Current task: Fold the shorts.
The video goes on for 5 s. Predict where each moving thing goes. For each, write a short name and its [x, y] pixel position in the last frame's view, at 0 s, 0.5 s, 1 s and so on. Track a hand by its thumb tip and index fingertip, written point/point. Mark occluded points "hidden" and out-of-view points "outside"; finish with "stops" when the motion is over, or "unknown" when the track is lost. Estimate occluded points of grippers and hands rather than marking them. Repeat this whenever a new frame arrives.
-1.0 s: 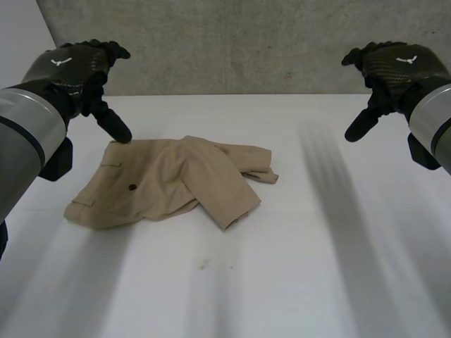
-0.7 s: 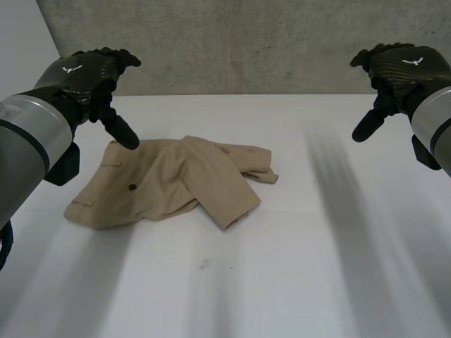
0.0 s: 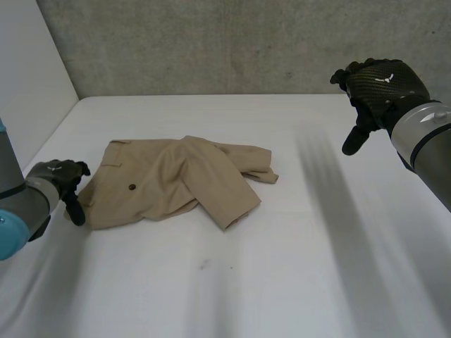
khaki shorts: [171, 181] [180, 176] [217, 176] [240, 194] [240, 194] [258, 188] [303, 171] [302, 174] [301, 177] [298, 170] [287, 169]
left robot hand: [80, 222]/[88, 173] [76, 166]/[72, 154] [276, 169]/[292, 141] [231, 213]/[257, 150] [138, 216]/[145, 155] [116, 216]/[120, 159] [129, 218]/[137, 158] [160, 206]/[173, 148] [192, 195]/[209, 137] [194, 192]/[208, 135] [210, 184]/[212, 132]
right robot hand: [347, 151]/[332, 81] [343, 155]/[328, 86] [374, 125]/[366, 49] [341, 164]/[315, 97] [244, 225]/[213, 177] [231, 198]/[217, 172] [363, 117]/[362, 104] [343, 180]/[340, 152] [323, 242]/[319, 200] [331, 206]/[323, 190] [311, 168]/[297, 141]

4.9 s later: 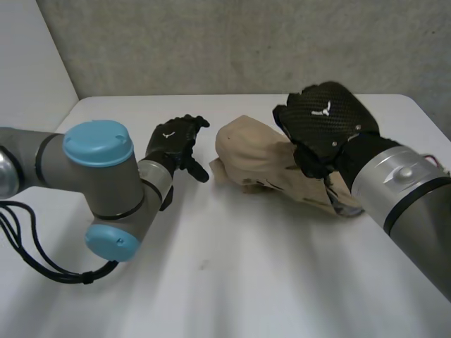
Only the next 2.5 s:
khaki shorts: [283, 166] [300, 182] [294, 157] [298, 161] [297, 164] [261, 135]
left robot hand: [204, 178]/[207, 125] [231, 206]/[233, 163] [169, 136]/[175, 114] [156, 155]/[162, 109] [210, 174]/[220, 138] [182, 97]/[188, 78]
right robot hand: [309, 170]/[294, 144] [323, 156]/[309, 130] [341, 115]/[333, 91] [348, 118]/[340, 97] [332, 130]/[320, 106] [333, 95]/[325, 78]

